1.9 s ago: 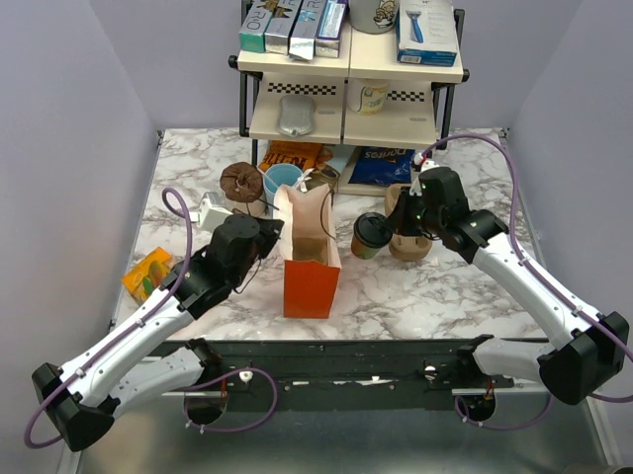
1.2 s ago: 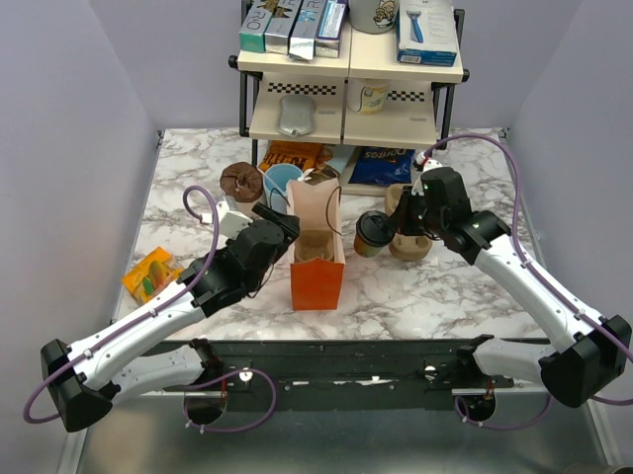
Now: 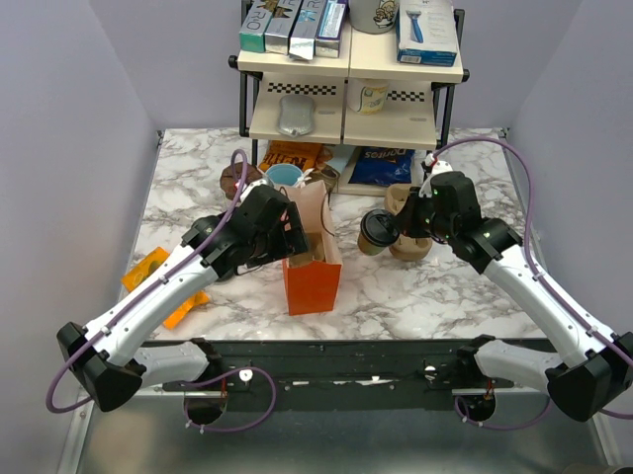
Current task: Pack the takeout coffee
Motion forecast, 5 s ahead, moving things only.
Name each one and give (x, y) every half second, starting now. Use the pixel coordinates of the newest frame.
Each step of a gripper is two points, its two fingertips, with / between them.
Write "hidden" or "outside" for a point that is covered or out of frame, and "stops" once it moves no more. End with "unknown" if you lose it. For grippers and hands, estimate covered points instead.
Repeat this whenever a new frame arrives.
orange paper bag: (312, 249) (313, 249) (313, 249) (312, 249) (311, 249) (311, 249) (314, 254) (315, 256) (317, 252) (324, 253) (323, 253)
green coffee cup with black lid: (378, 231) (381, 228) (384, 226) (386, 227) (389, 227) (391, 228) (396, 221) (402, 209) (393, 188) (350, 179) (321, 189)
robot's left gripper: (274, 256)/(307, 246) (285, 252)/(318, 246) (292, 246)/(325, 244) (274, 209)/(308, 217) (267, 155)/(300, 168) (285, 172)/(307, 192) (297, 192)/(302, 197) (284, 201)/(284, 201) (277, 215)/(277, 215) (280, 217)/(280, 217) (276, 224)/(277, 224)
robot's right gripper: (395, 220)/(398, 220) (399, 217)/(401, 217) (403, 216)/(406, 216) (407, 216)/(410, 216) (407, 217)/(410, 217) (409, 218)/(412, 217) (412, 217)/(415, 216) (423, 203)/(426, 203) (435, 172)/(438, 172) (381, 164)/(383, 163) (350, 170)/(352, 169)

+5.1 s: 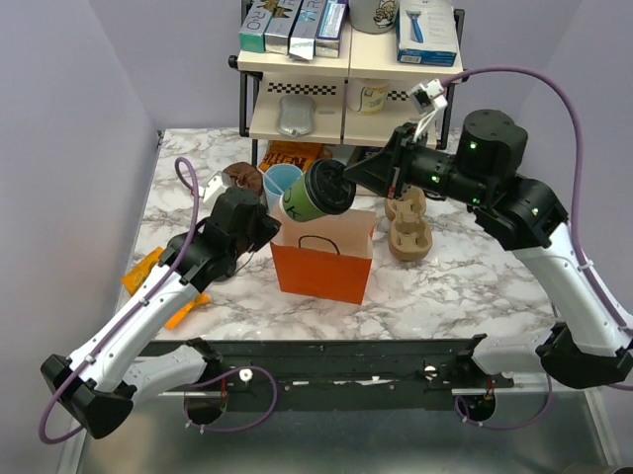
orange paper bag: (322, 253) (323, 252) (323, 249) (323, 247) (324, 248) (325, 251) (326, 245) (326, 240) stops
green coffee cup with black lid: (318, 191) (316, 199) (313, 208) (312, 214) (314, 214) (307, 204) (311, 206) stops
robot's left gripper: (274, 226)/(278, 222) (255, 233)/(280, 216) (243, 234)/(271, 220) (249, 230)/(278, 219) (256, 227)/(286, 217) (256, 230)/(286, 220) (253, 231)/(282, 221) (248, 225)/(277, 217) (275, 202)/(305, 212) (280, 193)/(307, 212) (293, 194)/(312, 211)
robot's right gripper: (345, 172)/(347, 171) (334, 176)/(337, 175) (330, 191)/(333, 190) (326, 202)/(329, 201) (329, 201)/(332, 201) (320, 185)/(322, 184) (323, 199)/(323, 199) stops

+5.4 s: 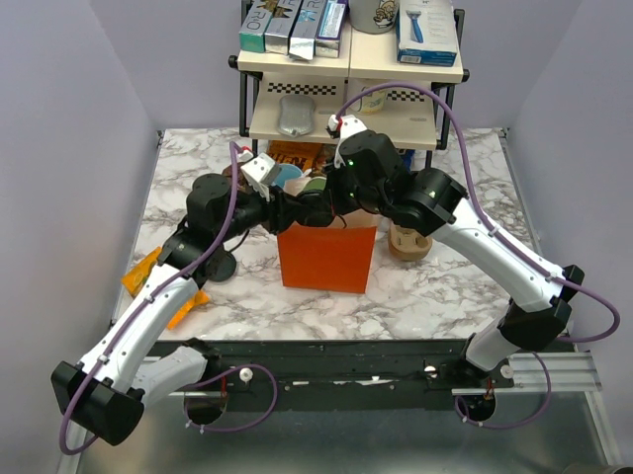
green coffee cup with black lid: (315, 202) (318, 200) (319, 199) (319, 199) (317, 203) (318, 205) (319, 208) (319, 211) (321, 211) (322, 211) (323, 216)
robot's left gripper: (298, 199)/(306, 205) (303, 197)/(307, 200) (303, 195)/(307, 198) (303, 194)/(308, 197) (293, 189)/(314, 204) (266, 183)/(295, 193) (256, 197)/(286, 195) (262, 215)/(287, 208) (263, 213)/(285, 206) (269, 214)/(291, 211) (288, 223)/(306, 225)
robot's right gripper: (323, 196)/(323, 196) (315, 196)/(329, 189) (323, 195)/(341, 184) (326, 197)/(334, 191) (325, 198)/(332, 193) (328, 202)/(335, 200) (333, 202)/(340, 203) (325, 211)/(332, 213) (329, 208)/(336, 211) (335, 210)/(342, 213) (335, 212)/(342, 215)

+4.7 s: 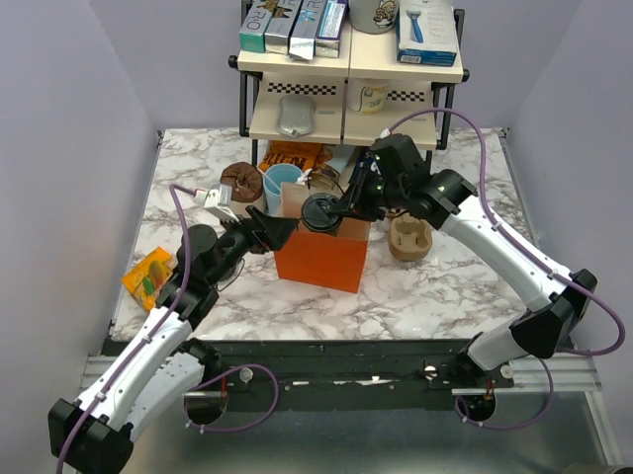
orange paper bag: (321, 240) (341, 245) (341, 245) (340, 245) stops
green coffee cup with black lid: (321, 212) (324, 219) (327, 231) (324, 233) (323, 237) (322, 239) (320, 240) (319, 241) (319, 241) stops
robot's left gripper: (276, 219)/(296, 218) (301, 232)/(319, 236) (286, 234)/(307, 236) (290, 233)/(312, 235) (292, 235)/(314, 237) stops
robot's right gripper: (334, 210)/(341, 213) (336, 215)/(343, 218) (340, 227)/(348, 229) (334, 229)/(342, 232) (333, 232)/(341, 234) (332, 234)/(339, 236) (330, 236)/(337, 238) (329, 237)/(336, 239) (329, 238)/(336, 239) (326, 237)/(338, 240) (322, 237)/(343, 241)

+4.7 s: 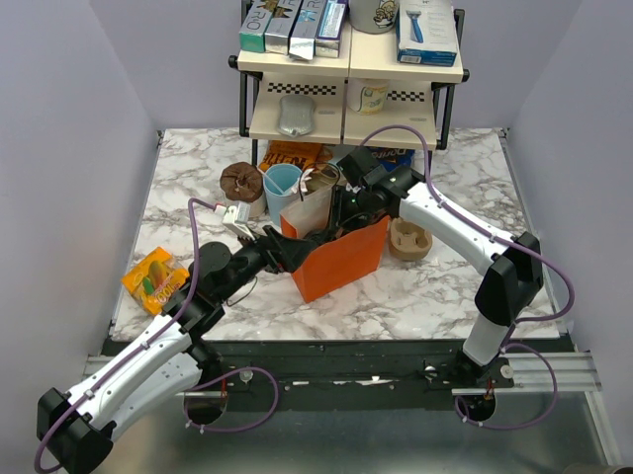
robot's left gripper: (294, 239)/(314, 241) (291, 239)/(312, 241) (290, 240)/(311, 241) (289, 239)/(311, 240) (289, 239)/(311, 239) (288, 238)/(311, 238) (288, 238)/(310, 237) (287, 237)/(309, 236) (270, 222)/(295, 223) (231, 182)/(261, 170) (250, 176)/(270, 168)
robot's right gripper: (324, 237)/(340, 241) (323, 236)/(346, 241) (326, 231)/(354, 237) (330, 224)/(360, 230) (332, 223)/(362, 227) (335, 221)/(364, 222) (337, 215)/(367, 212) (346, 188)/(376, 184) (384, 181)/(418, 174) (404, 181)/(442, 178) (397, 193)/(435, 187)

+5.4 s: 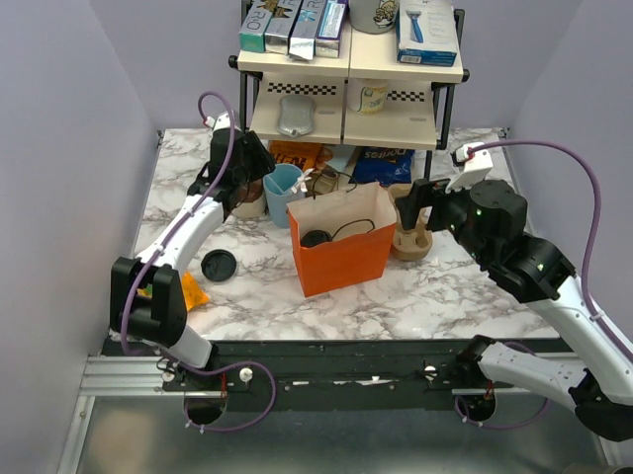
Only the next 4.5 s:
white wrapped straw: (271, 182) (273, 182) (275, 181) (266, 165) (301, 173) (357, 196) (370, 198) (365, 223) (362, 234) (362, 235)
robot's left gripper: (256, 163)/(271, 157) (256, 167)/(264, 164) (262, 166)/(262, 166) (238, 138)/(238, 138) (246, 143)/(246, 143) (345, 162)/(345, 162) (366, 166)/(366, 166) (372, 174)/(397, 201) (374, 147)/(402, 176) (383, 163)/(410, 188)
robot's right gripper: (398, 198)/(436, 190) (405, 198)/(444, 191) (412, 199)/(452, 193) (418, 201)/(458, 194) (424, 203)/(464, 197) (426, 206)/(466, 201) (426, 209)/(465, 203) (424, 211)/(464, 205) stops

